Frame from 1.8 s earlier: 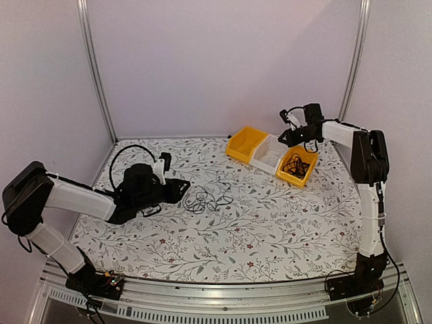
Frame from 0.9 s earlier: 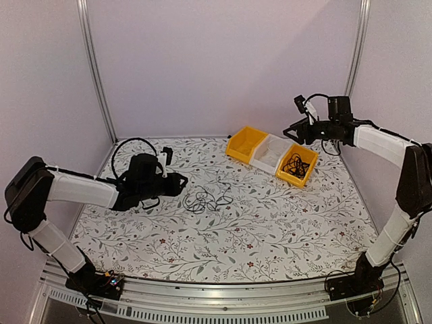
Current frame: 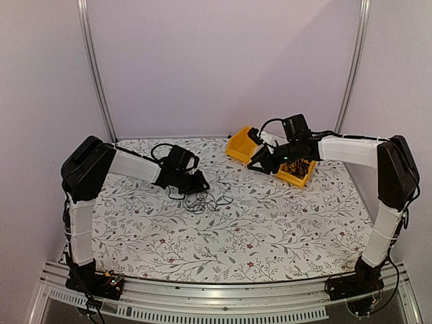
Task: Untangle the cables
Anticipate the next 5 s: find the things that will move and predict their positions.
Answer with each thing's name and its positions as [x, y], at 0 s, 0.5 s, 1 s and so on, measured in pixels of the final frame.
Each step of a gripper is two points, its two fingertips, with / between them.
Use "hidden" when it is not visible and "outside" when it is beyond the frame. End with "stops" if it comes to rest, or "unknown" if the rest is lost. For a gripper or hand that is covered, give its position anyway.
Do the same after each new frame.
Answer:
thin white cable: [212, 187] [212, 187] [210, 180] [207, 175] [207, 174] [207, 160] [222, 153] [237, 146] [252, 141] [266, 151] [265, 151]
robot's left gripper: [203, 188]/[208, 187] [209, 182]/[209, 182] [205, 161]/[205, 161] [200, 151]/[201, 151] [202, 151]/[202, 151] [197, 126]/[197, 126] [176, 104]/[176, 104] [192, 132]/[192, 132] [240, 139]/[240, 139] [261, 138]/[261, 138] [260, 135]/[261, 135]
robot's right gripper: [248, 167]/[252, 160] [249, 166]/[252, 160] [242, 169]/[247, 158] [214, 163]/[219, 151] [207, 162]/[210, 158] [213, 167]/[216, 166] [218, 177]/[218, 176] [237, 160]/[237, 160] [272, 128]/[272, 128] [271, 141]/[279, 137] [275, 141]/[284, 135]

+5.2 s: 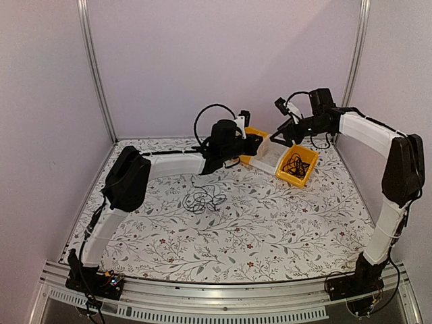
short thin black cable: [205, 195] [205, 195] [205, 195] [205, 195] [205, 195] [205, 195] [205, 195] [205, 195] [205, 195] [212, 177] [213, 156]
long thin black cable: [201, 202] [201, 202] [201, 202] [201, 202] [201, 202] [201, 202] [201, 202] [201, 202] [201, 202] [211, 198] [215, 197]
robot's left gripper: [260, 138]/[260, 138] [261, 139]/[261, 139] [261, 138]/[261, 138] [248, 151]/[256, 151] [221, 169]/[228, 169] [212, 171]/[220, 171] [185, 177]/[193, 177] [182, 184]/[189, 183] [194, 180]/[194, 180] [205, 131]/[205, 131] [202, 112]/[202, 112]
robot's right gripper: [271, 139]/[279, 130] [262, 148]/[268, 140] [264, 147]/[265, 146] [271, 138]/[271, 137] [278, 147]/[278, 147] [275, 154]/[281, 149] [284, 139]/[295, 132] [285, 174]/[293, 165] [283, 170]/[290, 160] [260, 147]/[267, 134] [217, 152]/[220, 138]

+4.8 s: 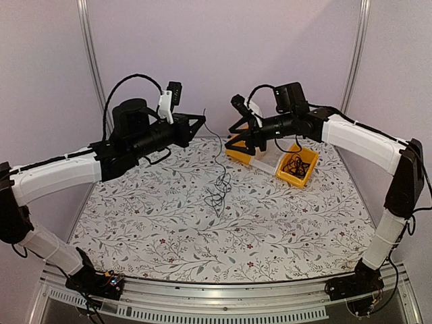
short thin black cable: [217, 164] [199, 139] [183, 127] [188, 136] [192, 136] [184, 117] [154, 82] [130, 77] [166, 124] [185, 147] [200, 154]
long thin black cable: [218, 195] [205, 196] [193, 205] [194, 217] [196, 209] [197, 210] [195, 210] [197, 221] stops
robot's left gripper: [204, 119]/[204, 119] [186, 78]/[187, 78] [164, 46]/[164, 46] [172, 65]/[172, 65] [177, 68]/[177, 68] [172, 35]/[172, 34] outside outside [146, 75]/[147, 74] [181, 99]/[181, 99] [191, 107]/[191, 107]
robot's right gripper: [226, 146]/[231, 132] [207, 167]/[208, 163] [202, 194]/[203, 192] [223, 192]/[221, 178] [207, 202]/[207, 186] [193, 198]/[197, 191] [199, 206]/[199, 206] [203, 213]/[205, 209] [213, 167]/[217, 151] [208, 160]/[210, 141] [209, 142]/[210, 136]

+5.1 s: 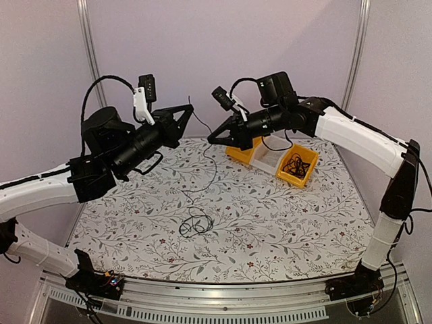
short thin black cable: [202, 155] [226, 138] [241, 122] [243, 131] [243, 141] stops
robot's left gripper: [191, 107]/[192, 107] [170, 131]/[186, 131] [154, 151]/[169, 151] [152, 155]/[167, 155] [155, 162]/[170, 162] [158, 164]/[173, 164] [158, 165]/[173, 165] [168, 187]/[182, 187] [176, 213]/[188, 213] [182, 224]/[191, 224] [188, 227]/[190, 226]
robot's right gripper: [210, 140]/[210, 139] [228, 121]/[228, 121] [247, 98]/[248, 98] [246, 120]/[246, 120] [251, 133]/[252, 132] [254, 131]/[256, 130] [251, 137]/[258, 133] [252, 138]/[259, 133] [211, 201]/[214, 187] [200, 210]/[203, 201] [200, 207]/[200, 207]

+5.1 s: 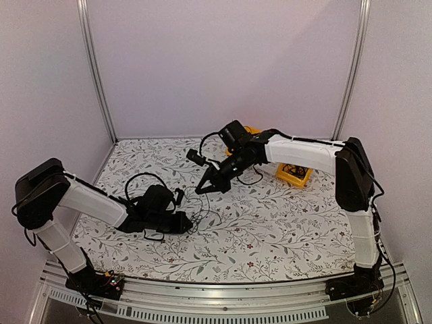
long thin black cable: [200, 216] [223, 165] [233, 157] [236, 173] [238, 188] [244, 163] [250, 137] [253, 114] [250, 119] [241, 156] [235, 181]
robot's left gripper: [190, 225]/[191, 225] [195, 219]/[196, 219] [183, 208]/[191, 208] [196, 203]/[204, 204] [222, 196]/[231, 204] [233, 198]/[241, 206] [216, 180]/[225, 181] [189, 177]/[197, 175] [159, 184]/[169, 179] [158, 192]/[169, 188] [175, 182]/[181, 180]
robot's right gripper: [198, 191]/[198, 191] [222, 91]/[222, 90] [228, 118]/[228, 118] [241, 148]/[241, 148] [248, 148]/[248, 148] [247, 148]/[247, 148] [264, 81]/[264, 81] [294, 51]/[294, 51] [298, 36]/[298, 36] [270, 88]/[270, 87] [231, 163]/[231, 163]

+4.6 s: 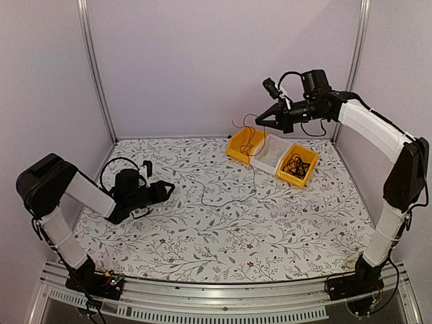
long thin black cable: [238, 169] [234, 186] [232, 197] [235, 185] [238, 170] [241, 156] [243, 142] [241, 150] [240, 154] stops
robot's left gripper: [164, 189]/[174, 187] [174, 183]/[181, 181] [173, 187]/[180, 185] [174, 189]/[180, 187] [174, 189]/[180, 187] [173, 191]/[180, 188] [172, 193]/[179, 191] [172, 196]/[178, 194] stops
robot's right gripper: [257, 121]/[257, 121] [229, 168]/[229, 168] [231, 178]/[234, 174] [235, 191]/[240, 185] [236, 144]/[236, 144] [249, 99]/[250, 99] [254, 97]/[254, 97] [251, 127]/[254, 124] [250, 144]/[256, 134] [231, 160]/[233, 148] [237, 170]/[237, 165]

